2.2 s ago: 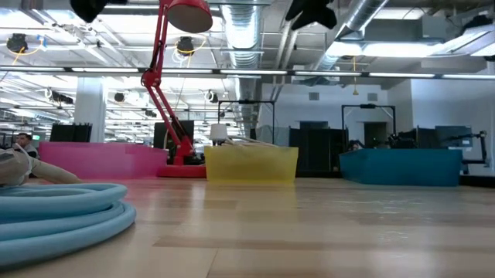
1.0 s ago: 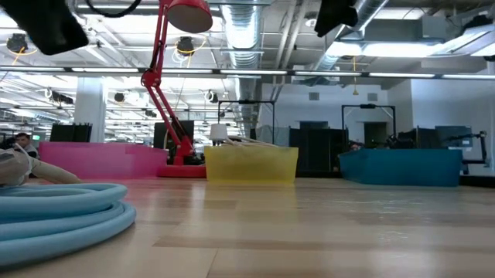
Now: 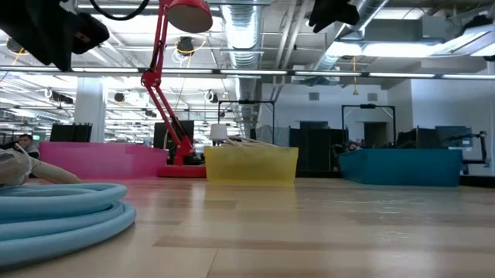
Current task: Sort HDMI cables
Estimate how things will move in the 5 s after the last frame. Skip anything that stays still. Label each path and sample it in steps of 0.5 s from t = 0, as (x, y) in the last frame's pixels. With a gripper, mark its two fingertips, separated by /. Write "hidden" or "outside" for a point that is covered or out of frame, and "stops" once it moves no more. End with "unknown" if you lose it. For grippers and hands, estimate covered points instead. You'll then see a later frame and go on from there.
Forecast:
beige coiled cable: (17, 170) (17, 170) (17, 170) (32, 137) (78, 104) (174, 70) (237, 82) (255, 107) (255, 125) (255, 143) (255, 143)
light blue coiled cable: (53, 221) (53, 221) (53, 221) (61, 217) (67, 215) stops
robot's left gripper: (65, 70)/(50, 64) (31, 105)/outside (12, 153)/outside (25, 202)/outside (49, 98)/(44, 94) (175, 78)/(176, 77) (225, 89)/(226, 88) (235, 125)/(237, 125) (234, 133)/(239, 133) (237, 95)/(245, 94) outside
robot's right gripper: (310, 27)/(313, 33) (310, 27)/(313, 32) (310, 27)/(313, 32) (310, 27)/(313, 32) (319, 34)/(321, 38) (337, 24)/(338, 26) (363, 5)/(364, 7) (374, 15)/(376, 16) stops

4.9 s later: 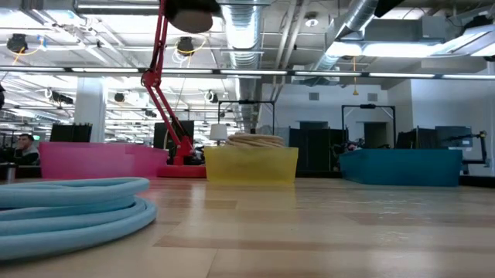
light blue coiled cable: (67, 215) (67, 215) (67, 215) (67, 215) (67, 214) (83, 184) (124, 112) (147, 75) (133, 79) (124, 97) (128, 130)
robot's left gripper: (219, 13)/(220, 13) (169, 3)/(169, 3) (118, 46)/(118, 46) (75, 105)/(71, 92) (62, 189)/(54, 183) (63, 204)/(58, 203) (89, 158)/(89, 157) (135, 76)/(136, 75) (114, 67)/(114, 67) (102, 81)/(103, 81) (109, 117)/(110, 117)

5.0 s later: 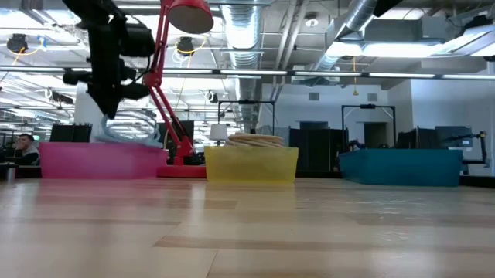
light blue coiled cable: (128, 130) (125, 146) (122, 153) (118, 159) stops
robot's left gripper: (109, 117)/(110, 117) (104, 128)/(108, 130) (101, 128)/(108, 130) (124, 117)/(125, 117) (141, 43)/(141, 43) (147, 34)/(147, 34) outside outside outside outside outside
robot's right gripper: (374, 16)/(375, 17) (374, 16)/(375, 17) (374, 17)/(376, 17) (374, 16)/(376, 17) outside outside outside outside outside outside outside

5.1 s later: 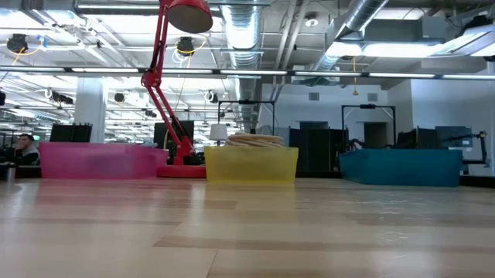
robot's left gripper: outside outside outside outside outside outside (109, 16)/(109, 16) (116, 36)/(116, 35) (119, 50)/(119, 50) (121, 81)/(121, 81) (121, 89)/(121, 89)
robot's right gripper: outside outside outside outside outside (420, 7)/(420, 7) (398, 38)/(398, 38) (389, 48)/(389, 48) (384, 69)/(384, 69) (384, 70)/(384, 70) (383, 75)/(383, 75)

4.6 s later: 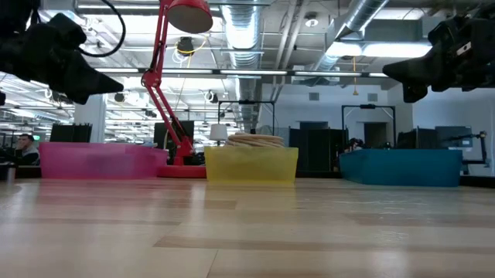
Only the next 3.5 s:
robot's right gripper: (384, 70)/(384, 70) (382, 78)/(382, 78) stops

